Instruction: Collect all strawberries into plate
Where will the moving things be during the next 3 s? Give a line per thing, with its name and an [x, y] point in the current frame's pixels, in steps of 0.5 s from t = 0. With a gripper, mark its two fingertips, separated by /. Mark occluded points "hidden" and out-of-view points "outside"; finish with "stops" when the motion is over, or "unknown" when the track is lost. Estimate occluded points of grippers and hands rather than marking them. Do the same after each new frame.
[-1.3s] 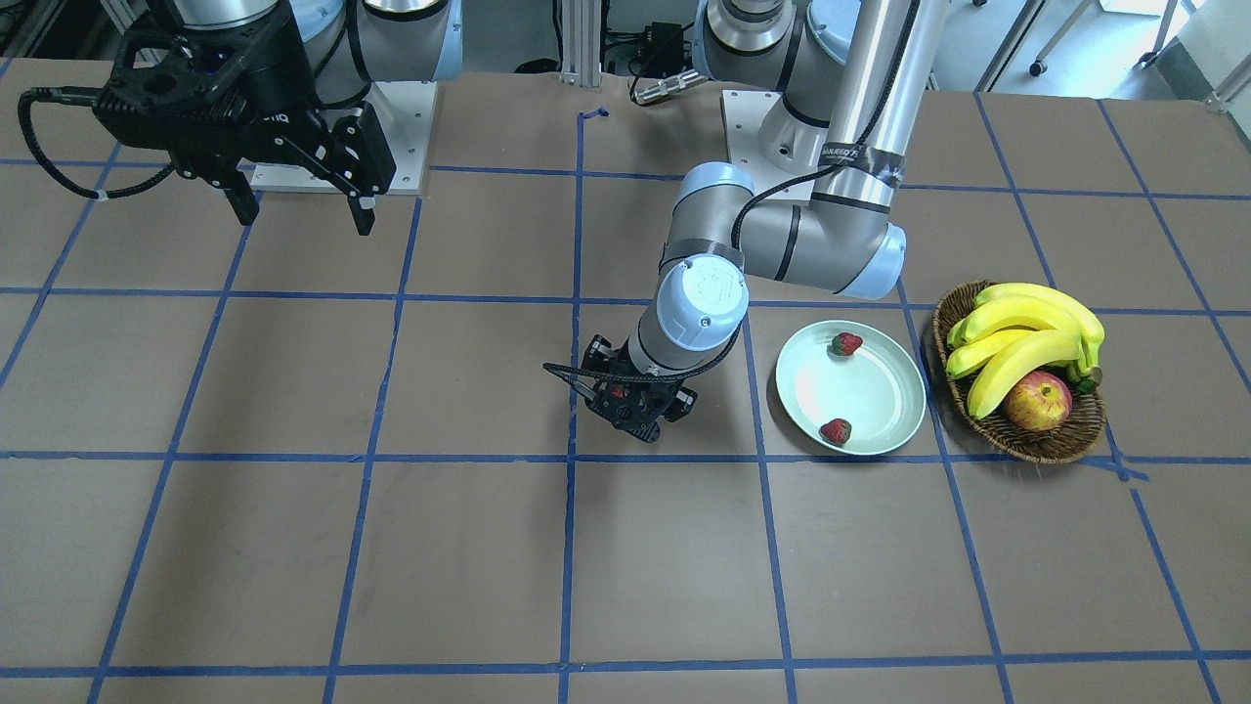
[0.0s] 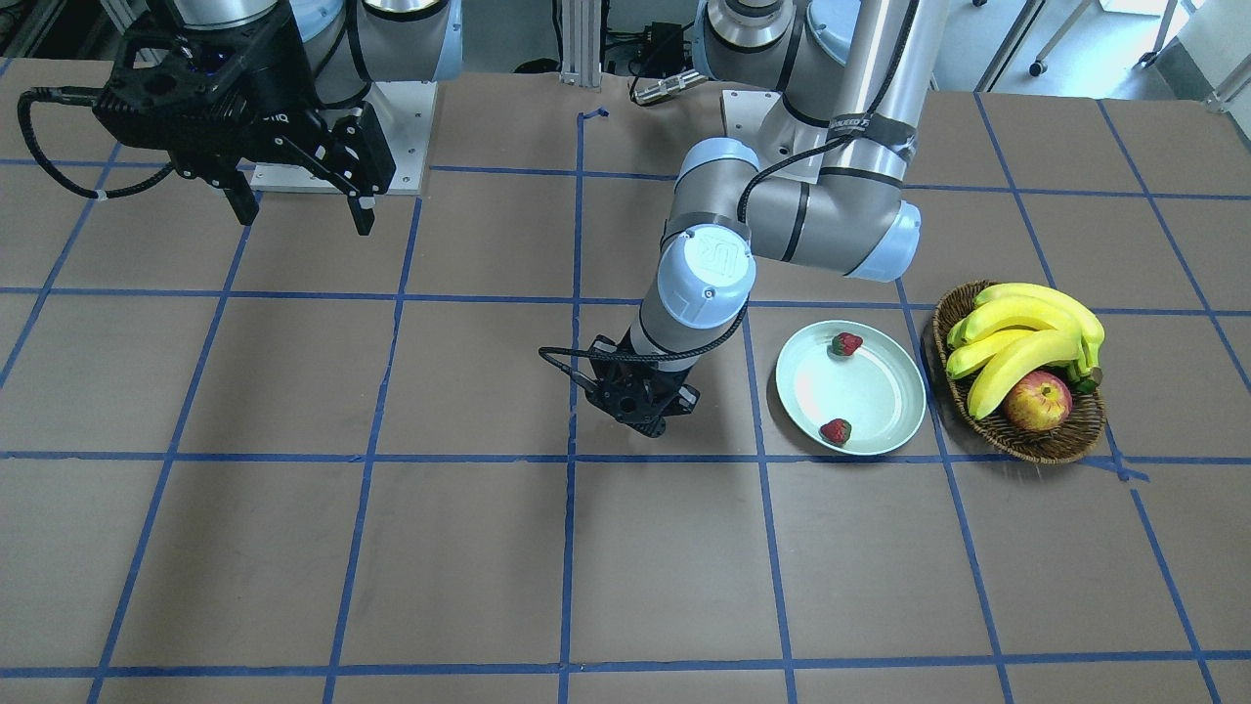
red strawberry: hidden [833, 405] [846, 401] [867, 394] [889, 387] [898, 390] [895, 403]
robot's left gripper: [634, 408]/[614, 396] [787, 412]/[763, 405] [889, 398]/[866, 395] [886, 386]/[862, 383] [903, 381]/[850, 376] [997, 353]/[918, 353] [1024, 259]/[927, 260]

